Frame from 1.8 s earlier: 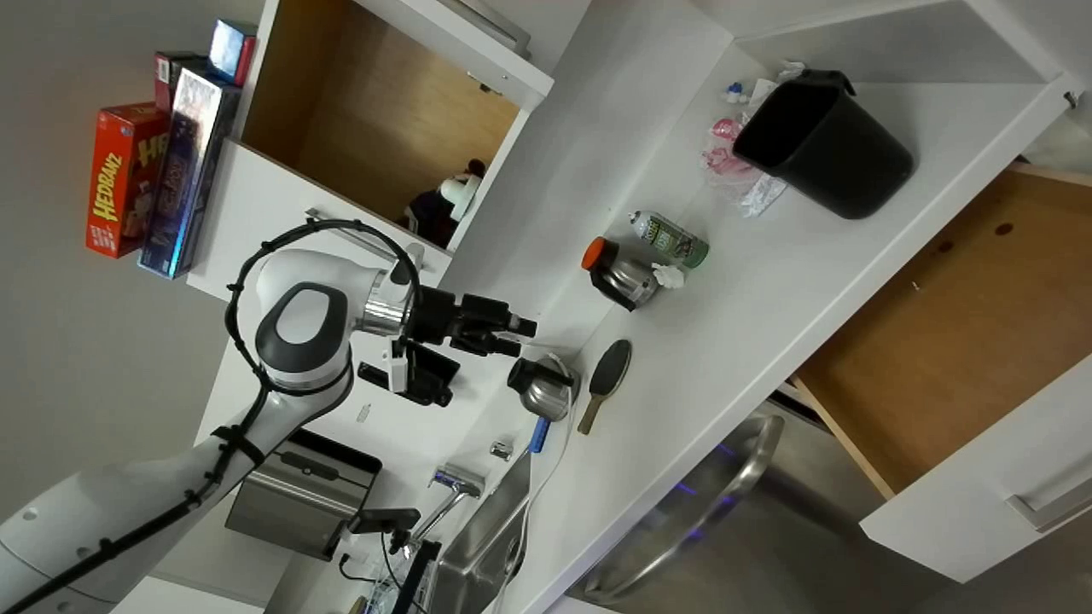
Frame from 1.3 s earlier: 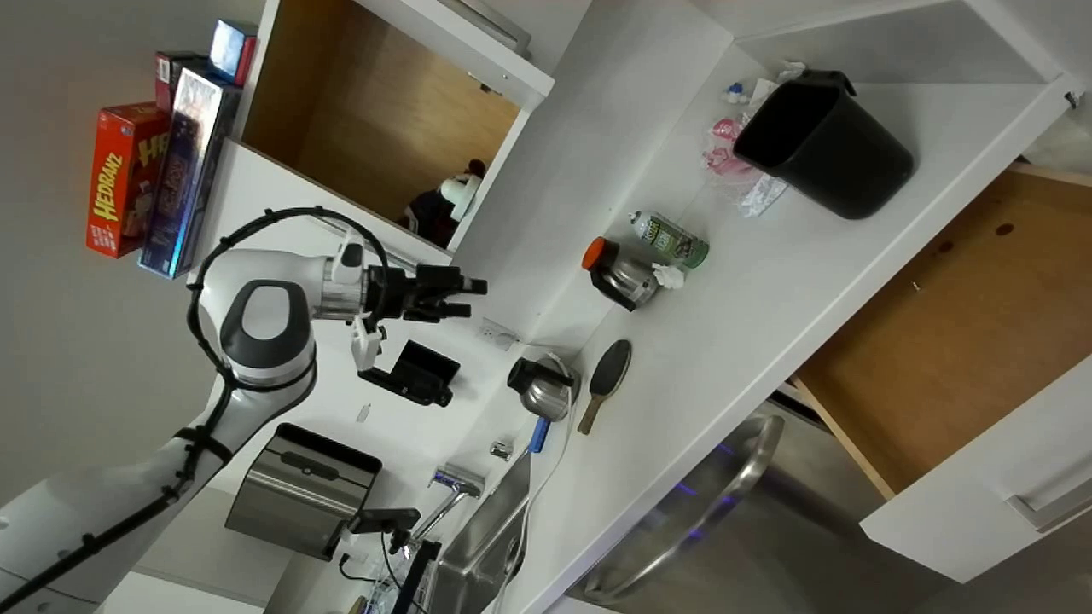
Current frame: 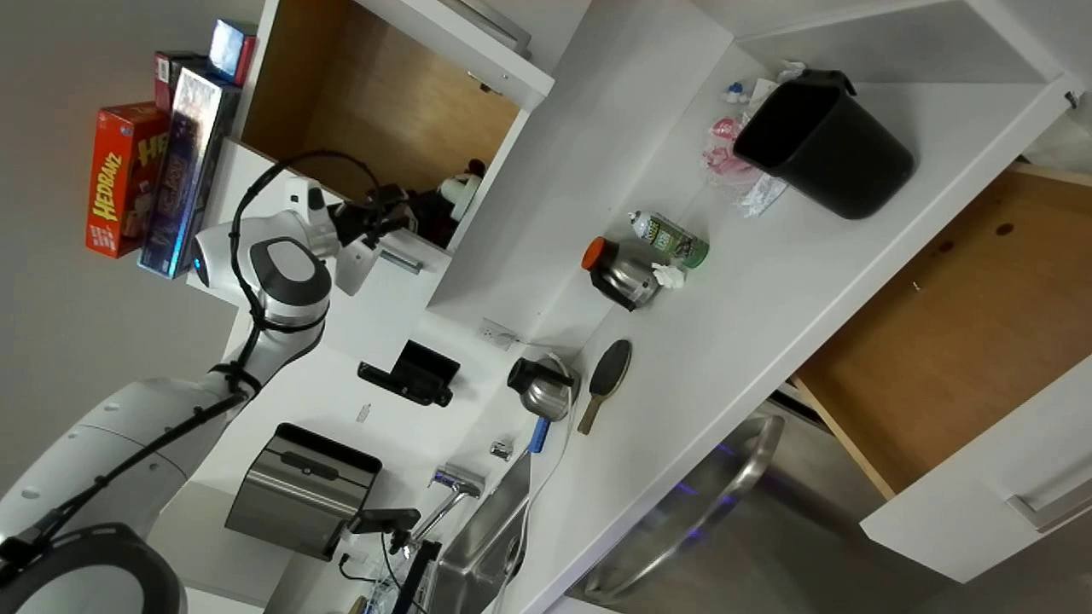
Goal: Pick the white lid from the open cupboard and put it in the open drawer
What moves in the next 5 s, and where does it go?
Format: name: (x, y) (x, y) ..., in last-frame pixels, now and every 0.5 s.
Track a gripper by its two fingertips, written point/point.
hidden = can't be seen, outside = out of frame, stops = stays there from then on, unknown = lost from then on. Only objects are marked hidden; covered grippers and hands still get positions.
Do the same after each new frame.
white lid with knob: (461, 194) (461, 194) (461, 194) (461, 194) (461, 194) (460, 191) (452, 174) (443, 142) (497, 171) (549, 198) (592, 214)
gripper: (414, 195)/(398, 223) (430, 197)/(414, 224) (435, 185)/(420, 214) (445, 175)/(428, 204) (453, 179)/(438, 203) (452, 183)/(443, 197) (439, 160)/(433, 175) (420, 116)/(414, 132) (472, 141)/(464, 151) (541, 191)/(531, 195) (590, 225)/(579, 223)

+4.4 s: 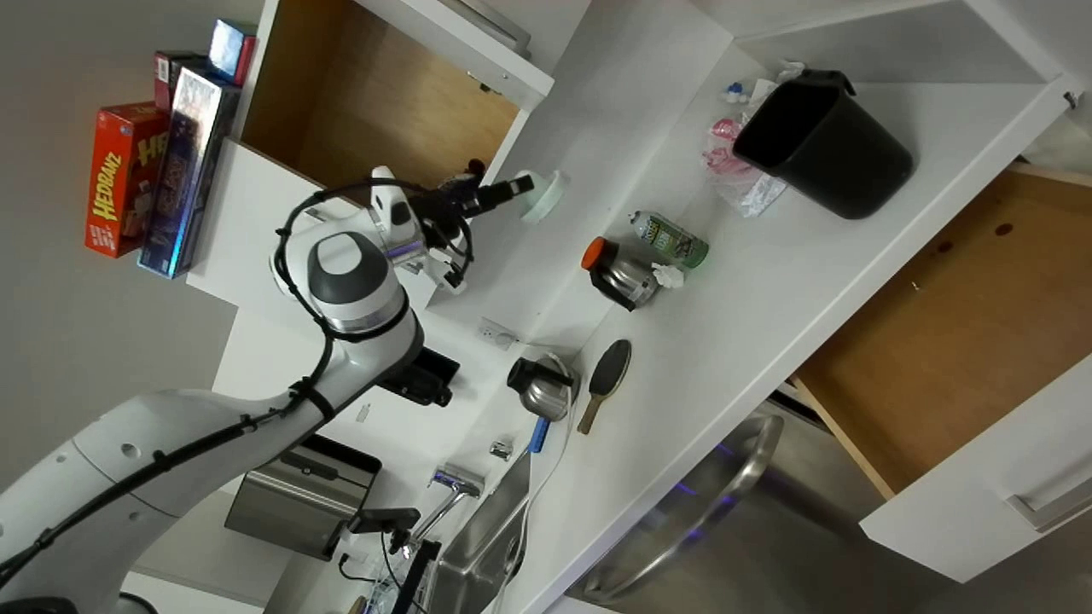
white lid with knob: (541, 194) (584, 211) (627, 228) (658, 240) (687, 246) (771, 266) (846, 301) (883, 326) (896, 337) (927, 347) (971, 366)
gripper: (529, 182)/(519, 186) (581, 221)/(570, 219) (630, 228)/(618, 226) (643, 228)/(632, 227) (664, 231)/(652, 229) (755, 251)/(739, 243) (831, 285)/(810, 273) (870, 322)/(848, 307) (876, 325)/(853, 311) (906, 328)/(881, 311) (946, 346)/(914, 323)

